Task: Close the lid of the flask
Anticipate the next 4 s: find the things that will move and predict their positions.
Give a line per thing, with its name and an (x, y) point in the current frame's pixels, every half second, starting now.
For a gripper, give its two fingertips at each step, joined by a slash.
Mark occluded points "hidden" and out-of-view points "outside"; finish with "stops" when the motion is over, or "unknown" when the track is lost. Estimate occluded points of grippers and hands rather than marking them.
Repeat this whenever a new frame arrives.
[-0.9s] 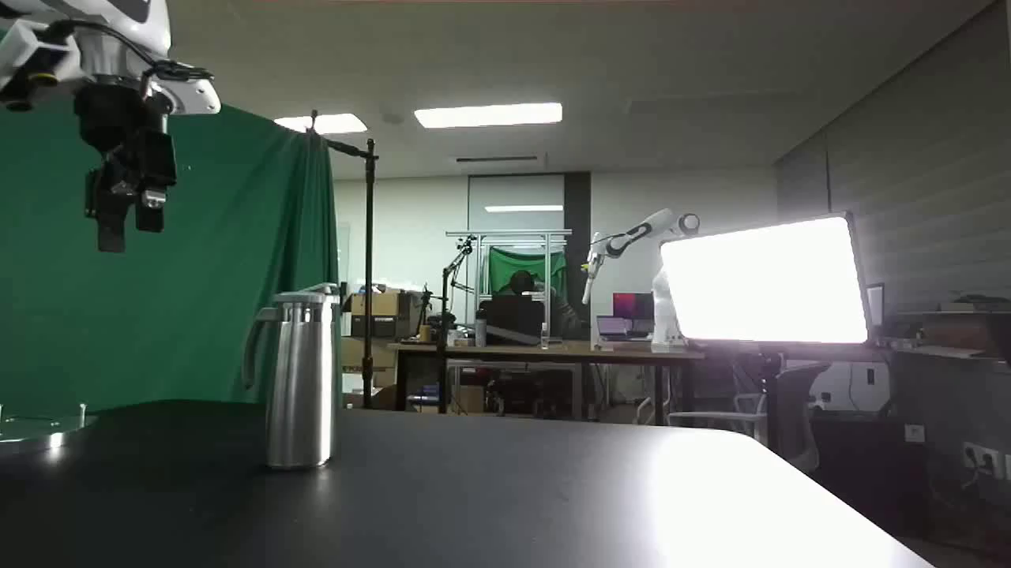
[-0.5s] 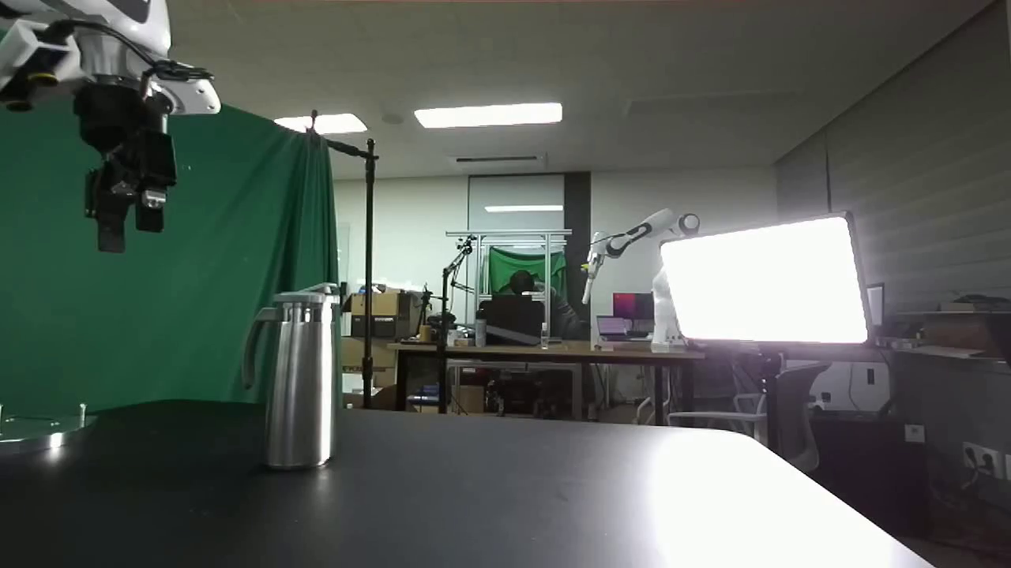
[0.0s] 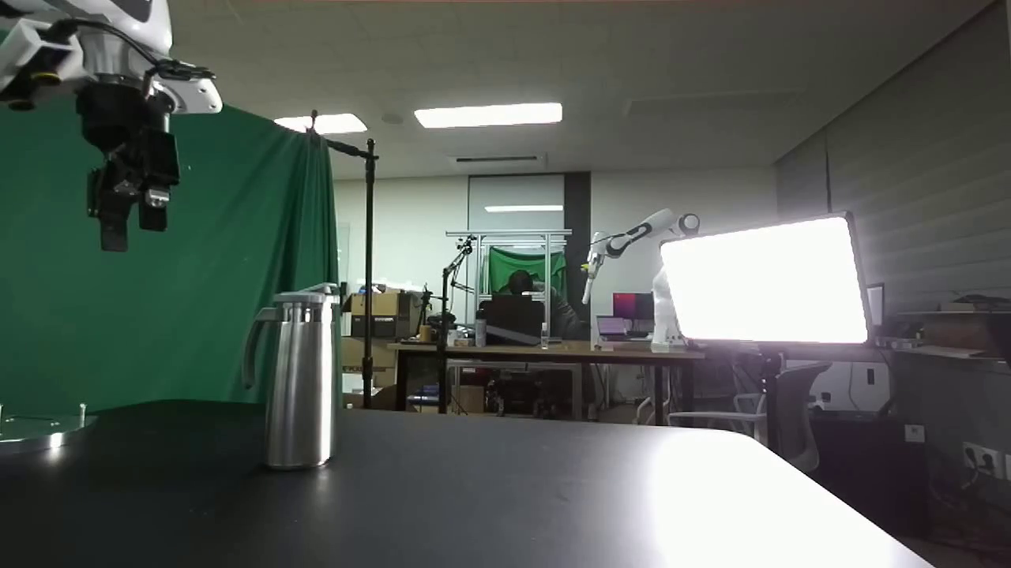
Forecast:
gripper: (154, 230)/(117, 248) (236, 210)/(201, 228) (302, 216)/(276, 227) (320, 241)/(312, 244) (323, 255)/(322, 255) (328, 268)/(327, 268) (328, 289)/(327, 289) (328, 291)/(328, 291) (323, 259)/(322, 259)

